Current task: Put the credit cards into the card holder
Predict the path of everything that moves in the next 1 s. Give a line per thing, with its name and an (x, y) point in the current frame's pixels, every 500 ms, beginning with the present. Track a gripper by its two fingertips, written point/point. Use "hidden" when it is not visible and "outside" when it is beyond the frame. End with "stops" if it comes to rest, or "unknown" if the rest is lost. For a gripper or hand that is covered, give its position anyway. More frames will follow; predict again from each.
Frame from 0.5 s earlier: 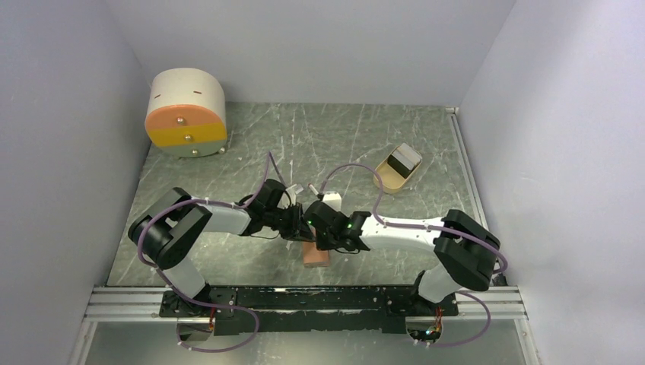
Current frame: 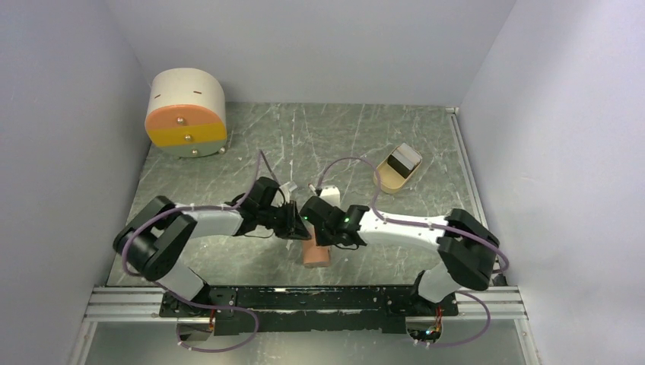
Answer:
robot's left gripper: (309, 237)/(311, 236) (277, 185)/(298, 185) (248, 199)/(270, 199)
robot's right gripper: (318, 238)/(325, 237) (326, 206)/(354, 207) (348, 205)/(375, 207)

